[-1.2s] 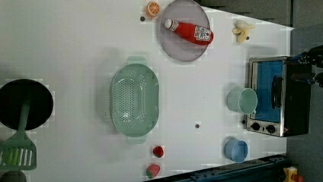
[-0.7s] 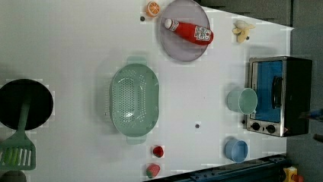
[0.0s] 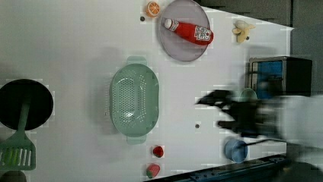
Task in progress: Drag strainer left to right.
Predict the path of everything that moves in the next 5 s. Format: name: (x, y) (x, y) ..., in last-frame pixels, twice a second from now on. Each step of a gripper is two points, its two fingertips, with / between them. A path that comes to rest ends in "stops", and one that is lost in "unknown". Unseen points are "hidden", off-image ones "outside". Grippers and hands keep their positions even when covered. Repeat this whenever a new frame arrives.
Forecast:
green strainer: (134, 100) (134, 100) (134, 100) (136, 101) (142, 102) (155, 102) (176, 102) (195, 98) (210, 98) (216, 99) (218, 99)
black gripper: (196, 103)/(216, 124) (153, 106)/(165, 130) (136, 101)/(143, 127) (137, 96)/(141, 120) (145, 94)/(149, 117) (159, 93)/(161, 115) (178, 92)/(179, 113) (196, 88)/(197, 109) (211, 87)/(212, 107) (218, 88)/(220, 108) (225, 90)/(230, 110)

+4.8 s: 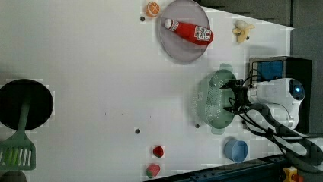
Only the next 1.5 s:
black gripper: (220, 88)/(223, 108) (234, 92)/(243, 111) (298, 85)/(305, 110) (296, 115)/(309, 136)

